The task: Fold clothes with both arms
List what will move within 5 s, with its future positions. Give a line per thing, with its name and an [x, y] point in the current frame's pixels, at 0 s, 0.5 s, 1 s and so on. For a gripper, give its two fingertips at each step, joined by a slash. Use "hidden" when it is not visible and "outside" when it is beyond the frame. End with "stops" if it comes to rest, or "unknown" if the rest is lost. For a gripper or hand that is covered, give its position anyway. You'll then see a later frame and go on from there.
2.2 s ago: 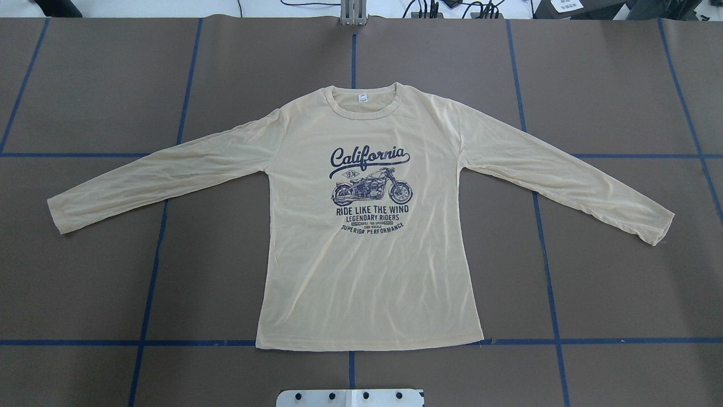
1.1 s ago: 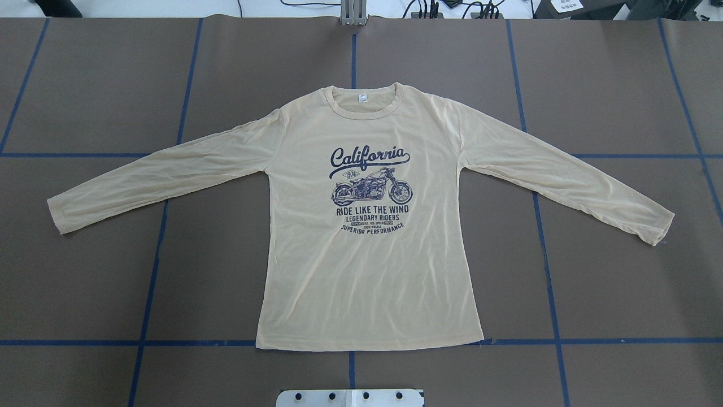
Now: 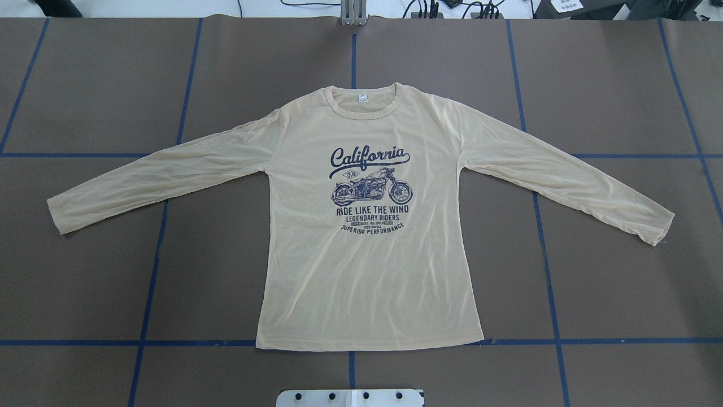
robot's right gripper: outside outside [706, 150]/outside [676, 175]/[716, 170] [656, 193]/[690, 190] [652, 202]/[682, 199] [650, 211]/[678, 207] [654, 216]/[678, 212] [660, 214]/[667, 213] [638, 195]/[639, 195] [560, 133]/[561, 133]

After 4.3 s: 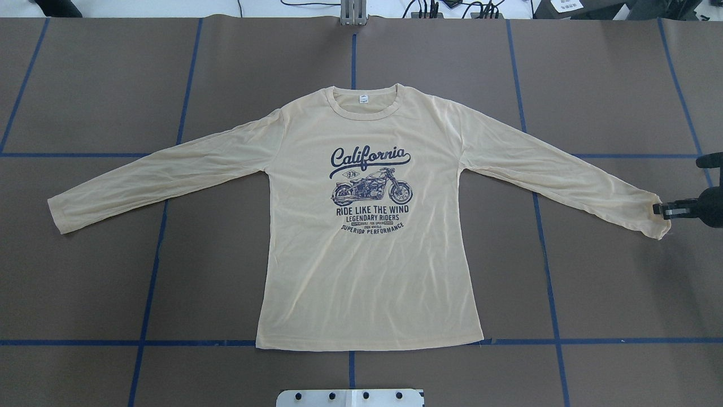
cream long-sleeve shirt: [364, 211] [356, 212] [347, 212] [340, 213] stops
robot's left gripper: outside outside outside outside outside outside outside outside [1, 113]/[39, 127] [7, 148]/[44, 159] [20, 178]/[53, 184]
robot's right gripper: [654, 207]/[655, 207] [600, 164]/[602, 164] [501, 107]/[502, 107] [382, 106]/[384, 106] [300, 115]/[301, 115] [269, 126]/[271, 126] [242, 118]/[267, 120] [253, 88]/[300, 93] [360, 81]/[408, 81] [504, 108]/[552, 99] [575, 136]/[622, 123]

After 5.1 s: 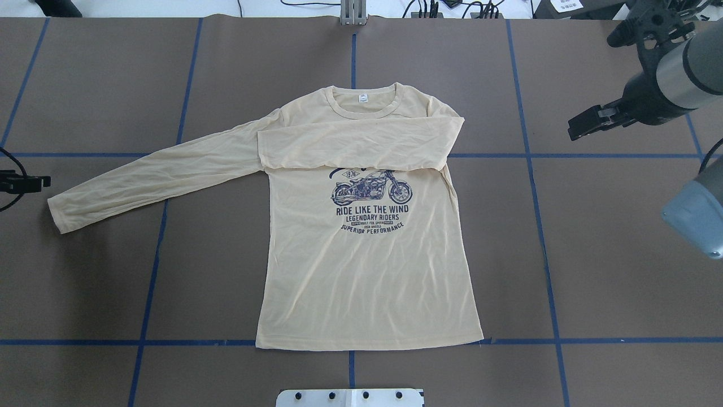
cream long-sleeve shirt: [336, 216] [336, 216] [336, 216] [336, 216] [336, 216] [336, 216] [337, 216] [342, 216] [351, 216] [359, 217] [363, 219]
robot's left gripper: [25, 181]/[56, 186] [37, 188]/[63, 192] [46, 193]/[69, 197] [52, 195]/[71, 199] [52, 197]/[69, 200] [59, 198]/[65, 200] [75, 196]/[76, 196] [139, 143]/[140, 143] [230, 93]/[231, 93] [315, 72]/[316, 72] [376, 86]/[377, 86]

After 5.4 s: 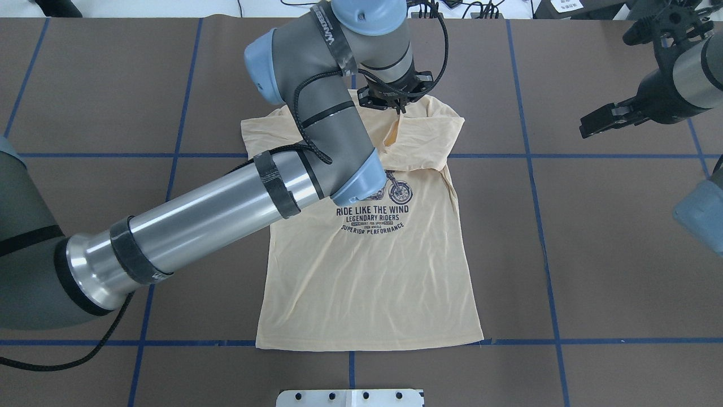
robot's left gripper: [402, 110]/[403, 109] [428, 122]/[428, 122] [444, 126]/[466, 112] [433, 136]/[476, 117] [340, 163]/[384, 158] [239, 196]/[280, 199] [206, 246]/[244, 247] [226, 310]/[267, 308] [245, 345]/[281, 342] [255, 348]/[285, 346] [254, 343]/[280, 341]
robot's right gripper: [583, 132]/[631, 120] [583, 131]/[630, 119] [582, 131]/[629, 119] [579, 130]/[627, 120] [545, 144]/[594, 141] [495, 202]/[545, 204] [483, 255]/[533, 258] [485, 271]/[535, 273] [486, 282]/[535, 283] [489, 288]/[535, 288] [489, 288]/[535, 288]

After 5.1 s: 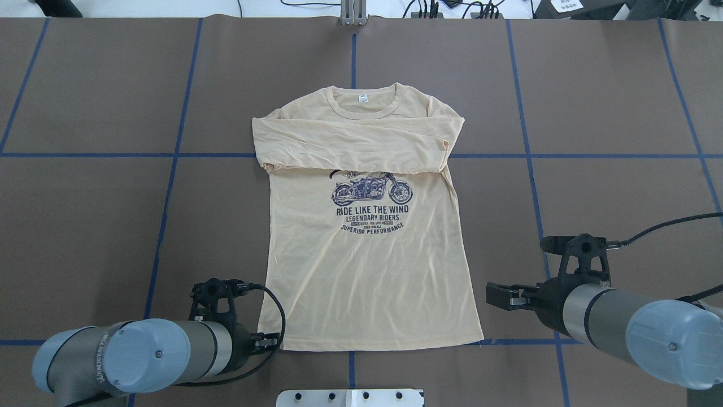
robot's left gripper: [254, 343]/[279, 341] [255, 342]/[277, 340] [263, 340]/[270, 339] [258, 336]/[265, 336] [257, 339]/[264, 338] [260, 341]/[268, 340] [264, 335]/[264, 335] [267, 328]/[267, 328] stops
robot's right gripper: [489, 288]/[535, 288] [489, 288]/[535, 288] [489, 288]/[535, 288] [489, 288]/[535, 288] [490, 288]/[535, 288] [490, 288]/[535, 287] [489, 288]/[535, 288] [467, 298]/[510, 299] [462, 315]/[501, 316] [464, 324]/[490, 324] [466, 330]/[490, 330]

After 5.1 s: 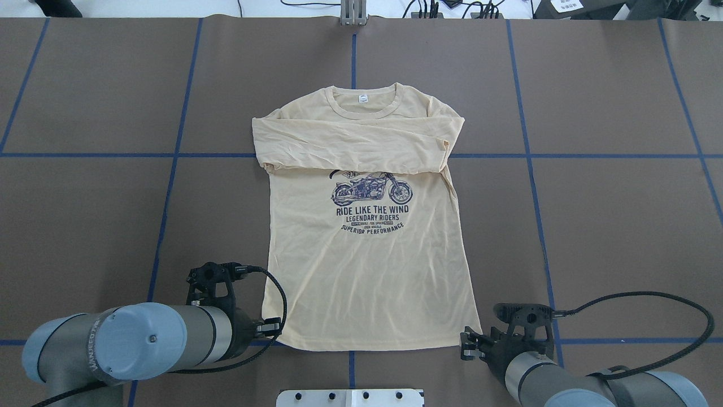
cream long-sleeve shirt: [365, 220] [365, 220] [365, 220] [365, 220] [365, 220] [365, 237] [366, 285] [363, 252] [363, 230] [363, 223] [363, 221]
robot's left gripper: [269, 328]/[269, 328] [269, 328]/[269, 328] [269, 328]/[270, 328] [270, 327]/[270, 327] [270, 325]/[270, 325] [255, 335]/[256, 335] [232, 373]/[232, 373] [249, 303]/[249, 303] [240, 211]/[241, 211] [252, 172]/[253, 172] [259, 163]/[259, 163]
robot's right gripper: [466, 330]/[490, 331] [468, 334]/[490, 334] [471, 334]/[486, 335] [476, 334]/[479, 334] [472, 330]/[473, 330] [485, 345]/[486, 345] [514, 385]/[515, 385] [472, 306]/[473, 306] [473, 221]/[473, 221] [476, 173]/[477, 173] [462, 162]/[463, 162]

